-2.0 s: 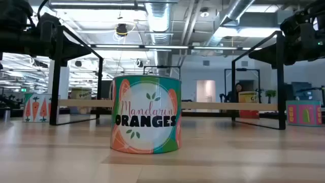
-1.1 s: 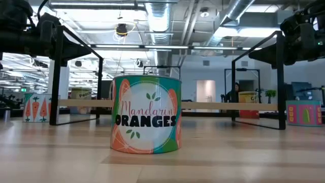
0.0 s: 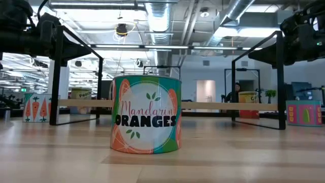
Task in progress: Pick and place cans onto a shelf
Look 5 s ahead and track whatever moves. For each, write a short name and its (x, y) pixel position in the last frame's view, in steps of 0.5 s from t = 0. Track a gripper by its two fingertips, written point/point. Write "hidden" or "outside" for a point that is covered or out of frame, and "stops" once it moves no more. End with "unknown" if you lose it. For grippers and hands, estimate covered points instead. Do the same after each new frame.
robot's right gripper: (249, 58)/(248, 59) (247, 60)/(248, 60) (247, 54)/(247, 54) (246, 46)/(246, 46) (244, 65)/(244, 65) (244, 84)/(246, 85) (248, 87)/(253, 88) (249, 93)/(250, 91) (246, 92)/(247, 90) (247, 92)/(247, 90) (247, 97)/(247, 96)

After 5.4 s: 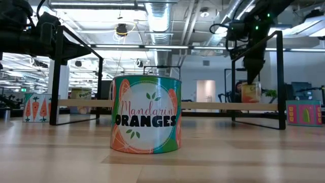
yellow and red corn can: (251, 95) (236, 58) (211, 46) (213, 67) (214, 80) (214, 82) (213, 84) (212, 84) (212, 84) (213, 84) (215, 85)
robot's right gripper: (249, 83)/(249, 83) (235, 45)/(235, 45) (212, 29)/(212, 29) (210, 55)/(210, 55) (213, 64)/(213, 64) (214, 71)/(214, 71) (212, 69)/(213, 69) (196, 45)/(197, 46) (199, 62)/(199, 62) (201, 67)/(201, 67) (203, 64)/(203, 64)

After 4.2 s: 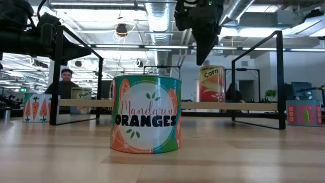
peaches can: (81, 101) (81, 101) (81, 101) (81, 101) (81, 101) (81, 101) (81, 101) (82, 101) (82, 102) (83, 102) (86, 81)
robot's left gripper: (90, 53)/(90, 53) (90, 53)/(90, 53) (90, 53)/(90, 53) (89, 53)/(89, 53) (90, 59)/(90, 59) (87, 73)/(87, 73) (80, 86)/(79, 87) (81, 88)/(81, 90) (82, 86)/(82, 88) (82, 94)/(82, 95) (84, 73)/(84, 73)
robot's right gripper: (199, 65)/(199, 65) (204, 68)/(204, 68) (197, 46)/(197, 46) (205, 40)/(205, 40) (219, 38)/(219, 38) (224, 49)/(224, 49) (232, 38)/(232, 38) stops

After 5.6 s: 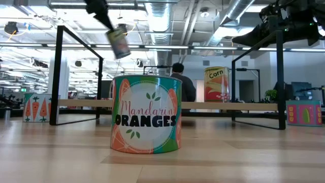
peaches can: (118, 43) (146, 57) (175, 70) (186, 77) (187, 79) (187, 81) (189, 84) stops
robot's left gripper: (113, 30)/(113, 30) (149, 40)/(149, 40) (173, 52)/(173, 52) (178, 59)/(178, 59) (178, 65)/(178, 65) (181, 64)/(181, 64) (182, 63)/(181, 64) (168, 34)/(167, 34) (126, 5)/(126, 5) (106, 18)/(106, 18) (96, 8)/(96, 8)
robot's right gripper: (233, 39)/(233, 39) (233, 39)/(233, 39) (233, 39)/(233, 39) (233, 41)/(233, 41) (233, 41)/(233, 41) (233, 41)/(233, 41) (233, 41)/(233, 41) (233, 40)/(233, 40) (231, 32)/(231, 32) (244, 16)/(244, 16) (282, 38)/(282, 38)

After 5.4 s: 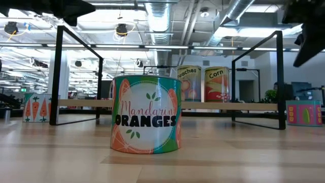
short pink and teal can: (304, 113) (304, 113) (303, 113) (301, 107) (289, 75) (239, 48) (179, 53) (157, 72) (155, 73) (157, 78) hidden
robot's left gripper: (94, 9)/(94, 9) (94, 10)/(94, 10) (94, 13)/(94, 13) (94, 13)/(94, 13) (95, 16)/(95, 16) (95, 16)/(95, 16) (95, 16)/(95, 16) (94, 18)/(94, 18) stops
robot's right gripper: (297, 66)/(297, 67) (307, 92)/(305, 90) (304, 105)/(302, 103) (306, 104)/(305, 104) (298, 63)/(299, 63) (245, 35)/(245, 35) (170, 46)/(170, 46) (160, 65)/(160, 65) (158, 63)/(158, 63) (160, 70)/(160, 70) (156, 68)/(156, 68)

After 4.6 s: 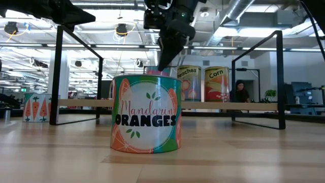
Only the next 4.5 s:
robot's left gripper: (94, 19)/(94, 19) (94, 19)/(94, 19) (94, 20)/(94, 20) (94, 20)/(94, 20) (94, 20)/(94, 20) (94, 20)/(94, 20) (94, 21)/(94, 21) (95, 20)/(95, 20) (110, 19)/(110, 19) (141, 32)/(141, 32)
robot's right gripper: (160, 70)/(160, 70) (156, 69)/(156, 69) (154, 81)/(154, 81) (157, 82)/(156, 82) (157, 82)/(156, 82) (155, 74)/(154, 74) (169, 50)/(169, 50) (185, 19)/(185, 19) (219, 8)/(219, 8) (236, 5)/(236, 6)

